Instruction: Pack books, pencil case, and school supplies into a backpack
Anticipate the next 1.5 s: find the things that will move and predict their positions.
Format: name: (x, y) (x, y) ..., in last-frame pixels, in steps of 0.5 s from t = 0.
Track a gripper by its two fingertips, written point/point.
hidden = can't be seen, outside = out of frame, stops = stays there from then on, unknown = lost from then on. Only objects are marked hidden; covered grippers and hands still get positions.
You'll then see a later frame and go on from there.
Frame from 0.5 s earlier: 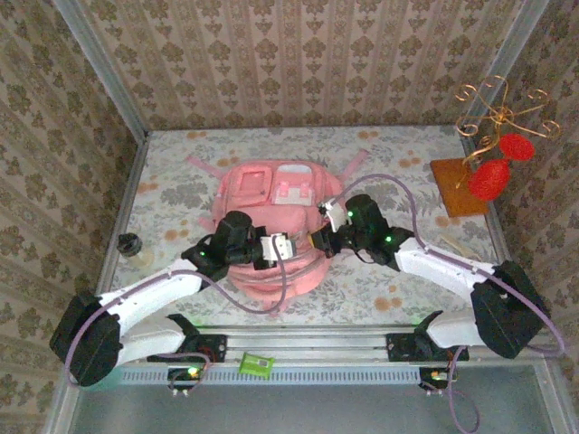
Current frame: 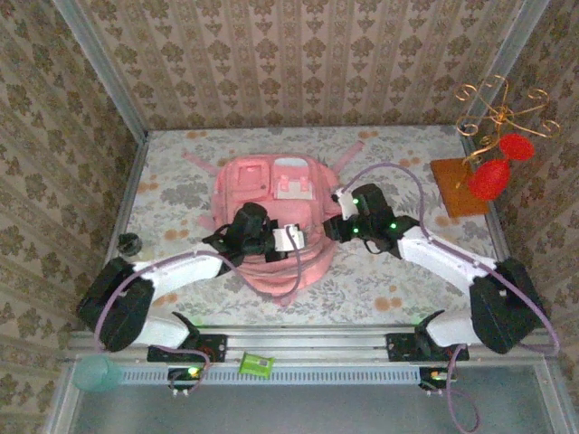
left gripper: (304, 234)/(305, 241) (242, 182)/(281, 212) (163, 212)/(210, 212) (166, 211)/(212, 209)
right gripper: (327, 232)/(325, 226) (367, 202)/(419, 200) (394, 207)/(442, 212) (389, 204)/(436, 209)

